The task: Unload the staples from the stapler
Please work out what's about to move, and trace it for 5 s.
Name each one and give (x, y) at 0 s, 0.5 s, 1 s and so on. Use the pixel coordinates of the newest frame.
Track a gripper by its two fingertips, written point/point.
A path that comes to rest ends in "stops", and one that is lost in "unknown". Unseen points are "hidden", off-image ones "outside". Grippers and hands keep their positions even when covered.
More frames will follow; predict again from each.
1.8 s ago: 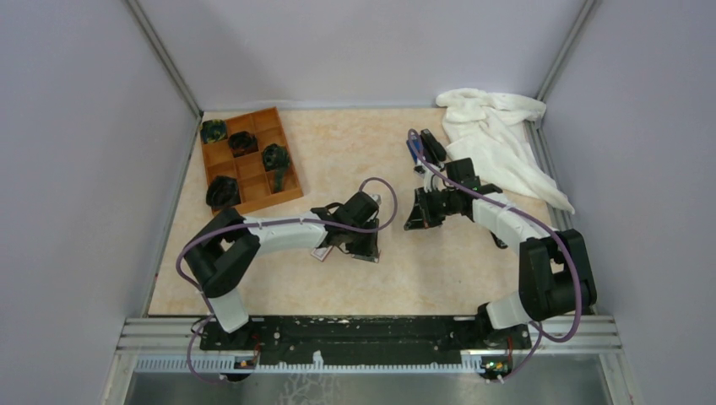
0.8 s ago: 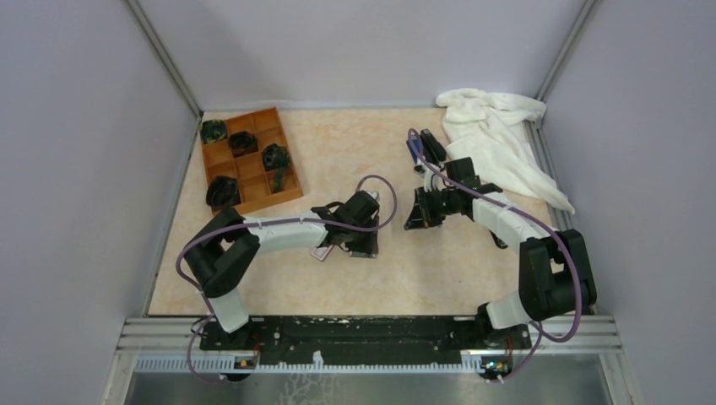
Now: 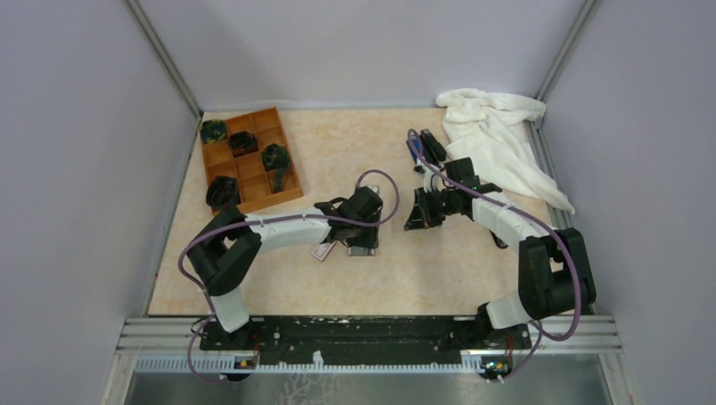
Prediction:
robot's left gripper: (366, 242)/(377, 244) (368, 239)/(379, 241) (342, 231)/(366, 242) (346, 226)/(355, 229) (348, 234)/(354, 235) (349, 240)/(355, 241) (351, 246)/(357, 247) (347, 228)/(357, 231) (339, 231)/(352, 242) stops
robot's right gripper: (405, 227)/(406, 227) (405, 227)/(406, 227) (406, 219)/(411, 213) (402, 225)/(405, 214) (406, 222)/(410, 211) (407, 221)/(412, 210) (408, 220)/(412, 210) (413, 221)/(421, 207) (436, 223)/(445, 215) (438, 222)/(446, 215) (438, 229)/(445, 222)

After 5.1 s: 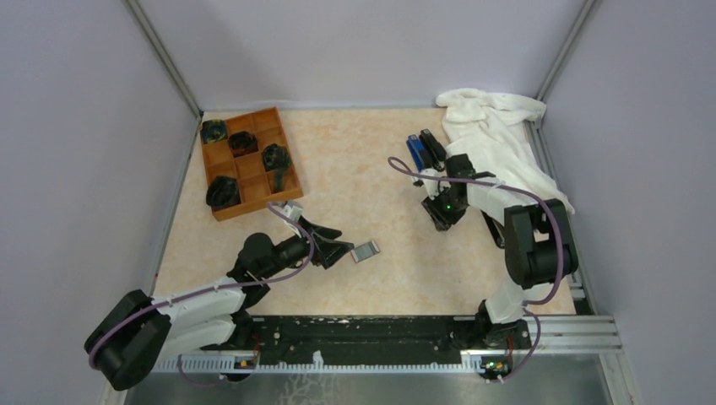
grey strip of staples: hidden (435, 220) (430, 222) (410, 219) (400, 221) (394, 226) (395, 226) (396, 227) hidden (393, 208) (397, 226)
robot's left gripper: (342, 232)/(353, 244) (342, 234)/(353, 246) (345, 235)/(355, 248) (361, 229)/(368, 243) (376, 217)/(380, 231) (386, 212)/(390, 223) (392, 214)/(395, 223) (394, 218)/(395, 221) (391, 215)/(391, 216) (392, 199)/(395, 200) (399, 219)/(402, 220)
robot's right gripper: (438, 228)/(445, 222) (440, 225)/(443, 221) (435, 227)/(437, 224) (415, 224)/(416, 222) (403, 225)/(403, 224) (398, 231)/(398, 229) (397, 231)/(397, 229) (397, 230)/(397, 228) (398, 228)/(399, 222) (425, 200)/(432, 194) (444, 183)/(453, 179)

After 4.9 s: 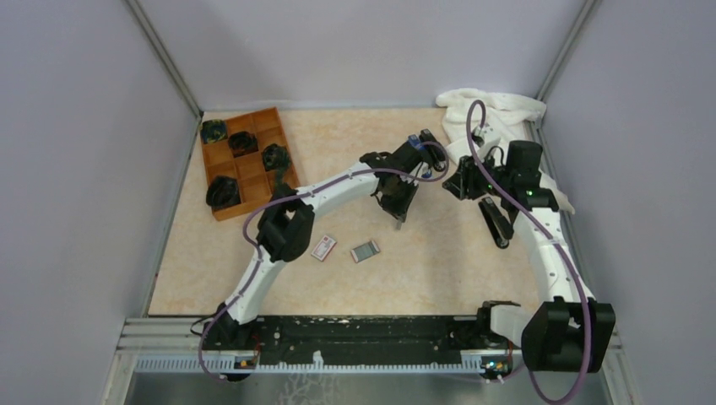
robot's left gripper: (400, 218)/(403, 219) (387, 224)/(397, 230) (370, 209)/(386, 220) (330, 220)/(350, 237) (308, 218)/(331, 232) (290, 221)/(317, 232) (289, 223)/(316, 234) (292, 226)/(318, 237) (296, 229)/(321, 239) stops
robot's right gripper: (444, 183)/(453, 179) (444, 184)/(452, 180) (430, 211)/(437, 193) (411, 244)/(400, 225) (400, 239)/(388, 228) (393, 237)/(386, 231) (391, 236)/(388, 233) (389, 237)/(387, 234) (376, 232)/(376, 228) (365, 244)/(367, 241) (362, 252)/(364, 250)

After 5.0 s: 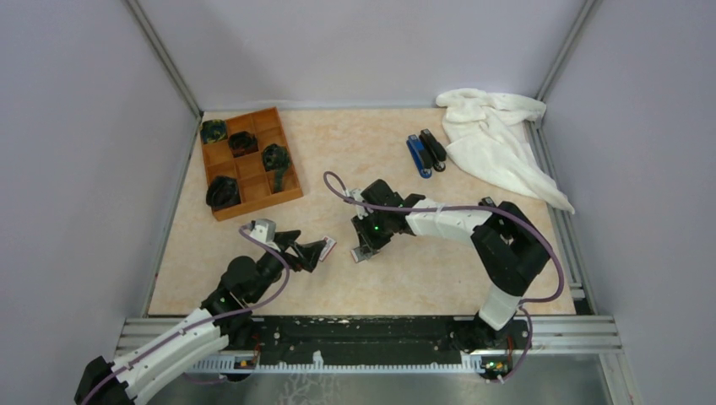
robot's left gripper: (300, 231)/(324, 240) (301, 231)/(324, 240) (300, 231)/(324, 240) (300, 231)/(324, 240) (300, 231)/(324, 240) (300, 231)/(324, 239) (303, 233)/(326, 242) (331, 253)/(341, 256) (348, 261)/(356, 261) (352, 260)/(358, 260) (354, 259)/(359, 259)
robot's right gripper: (362, 252)/(365, 250) (366, 247)/(369, 245) (368, 245)/(371, 243) (369, 244)/(371, 243) (369, 246)/(372, 244) (367, 247)/(373, 243) (362, 238)/(367, 234) (378, 229)/(380, 226) (381, 241)/(384, 240) (378, 245)/(381, 244) (374, 247)/(376, 247)

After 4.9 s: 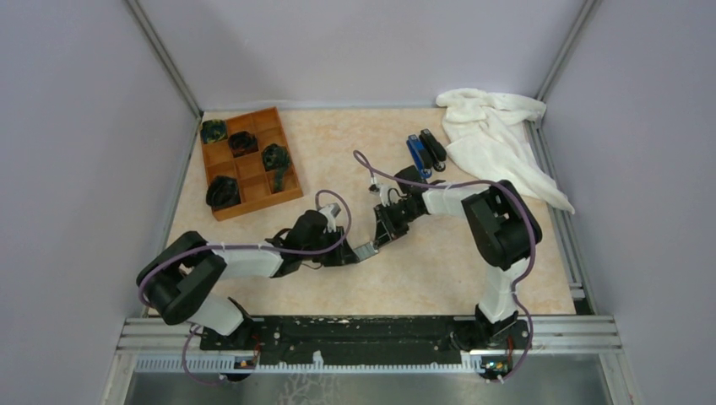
red and white staple box sleeve: hidden hidden (317, 251) (317, 251) (324, 246) hidden hidden (342, 248) (344, 248) (343, 251) (342, 254)
small tray of grey staples: (365, 251) (370, 246) (375, 240) stops
robot's left gripper: (354, 259)/(358, 259) (358, 256)/(362, 256) (365, 244)/(373, 245) (338, 235)/(353, 240) (306, 249)/(329, 249) (325, 253)/(340, 253) (346, 257)/(359, 258) (337, 236)/(350, 259) (352, 231)/(350, 262) (346, 244)/(341, 267) (346, 245)/(343, 262)
robot's right gripper: (374, 247)/(376, 247) (376, 244)/(378, 243) (397, 224)/(399, 222) (395, 211)/(397, 209) (395, 212)/(397, 209) (395, 212)/(397, 209) (395, 212)/(397, 209) (394, 227)/(396, 217) (402, 250)/(398, 232) stops

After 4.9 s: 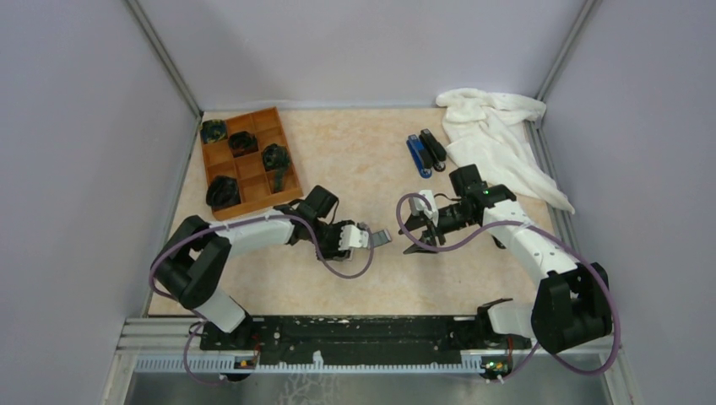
robot's left gripper: (345, 244)/(343, 260) (349, 250)/(350, 267) (340, 227)/(353, 248) (342, 277)/(342, 277) (349, 267)/(349, 267) (346, 258)/(351, 261) (317, 255)/(338, 257) (326, 254)/(339, 252) (333, 248)/(340, 247) stops
robot's right gripper: (403, 252)/(398, 234) (405, 254)/(399, 233) (406, 256)/(399, 235) (405, 255)/(399, 234) (405, 253)/(399, 232) (405, 255)/(399, 231) (395, 260)/(385, 235) (395, 251)/(386, 226) (397, 252)/(387, 229) (387, 245)/(377, 224) (381, 247)/(374, 233)

